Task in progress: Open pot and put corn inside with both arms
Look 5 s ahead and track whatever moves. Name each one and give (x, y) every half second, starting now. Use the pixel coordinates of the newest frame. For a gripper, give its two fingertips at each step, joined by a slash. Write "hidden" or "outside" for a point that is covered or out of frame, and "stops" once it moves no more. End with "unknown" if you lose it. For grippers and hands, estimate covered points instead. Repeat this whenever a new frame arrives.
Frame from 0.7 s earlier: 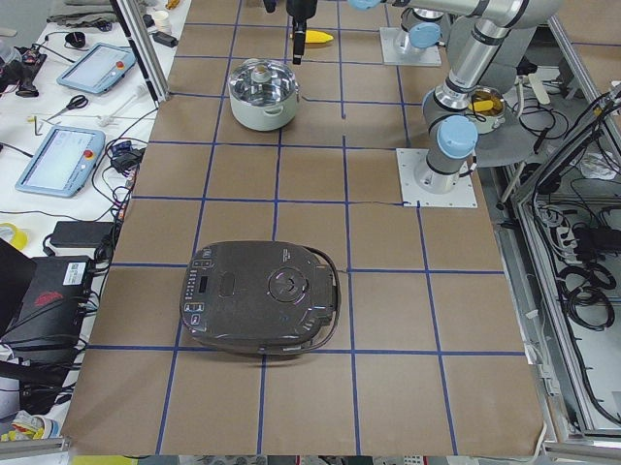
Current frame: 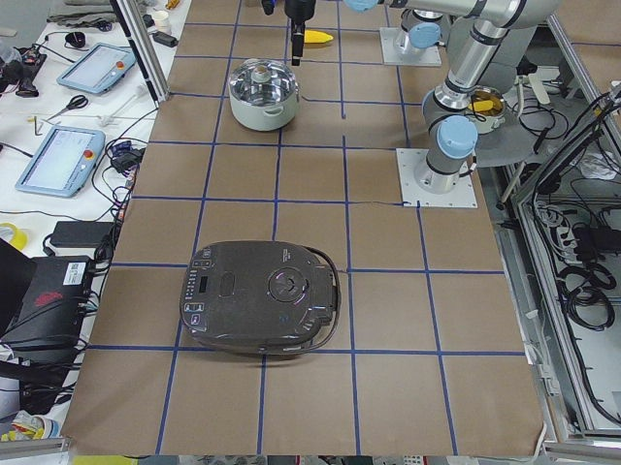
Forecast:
glass pot lid: (262, 80) (262, 80) (262, 80) (262, 80) (262, 80) (262, 80) (262, 80) (262, 80) (262, 79) (260, 85) (252, 111)
yellow corn cob: (311, 37) (311, 37) (311, 37) (311, 37) (311, 37) (311, 37) (311, 37) (311, 37) (311, 37) (308, 35) (295, 26)
left gripper: (296, 66)/(296, 56) (296, 66)/(296, 56) (295, 66)/(296, 56) (284, 67)/(285, 58) (270, 69)/(271, 60) (260, 73)/(261, 63) (256, 78)/(257, 69) (255, 79)/(256, 71) (255, 77)/(256, 71) (253, 83)/(254, 78) (244, 109)/(245, 104)
right gripper: outside outside outside outside outside outside (308, 37)/(308, 29) (308, 38)/(308, 31) (308, 39)/(308, 33) (304, 38)/(304, 33) (290, 29)/(290, 24)

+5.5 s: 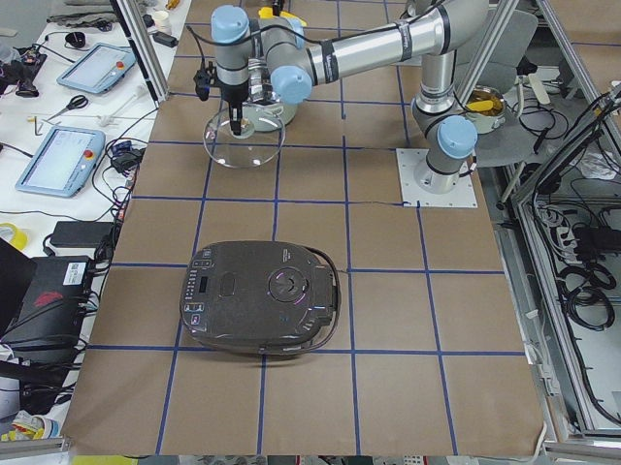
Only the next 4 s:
glass pot lid: (244, 136) (255, 183) (261, 200) stops
yellow corn cob: (281, 17) (260, 32) (255, 60) (258, 75) (262, 90) (263, 96) stops
left gripper: (236, 135)/(237, 129) (246, 183)/(247, 177) (252, 199)/(253, 193) (252, 200)/(253, 192) (251, 202)/(252, 191) (249, 161)/(250, 149) (255, 113)/(256, 102) (271, 84)/(272, 73) (286, 56)/(287, 46)
right gripper: (277, 20)/(277, 15) (255, 36)/(256, 31) (249, 65)/(250, 59) (251, 72)/(252, 64) (253, 79)/(254, 70) outside outside outside outside

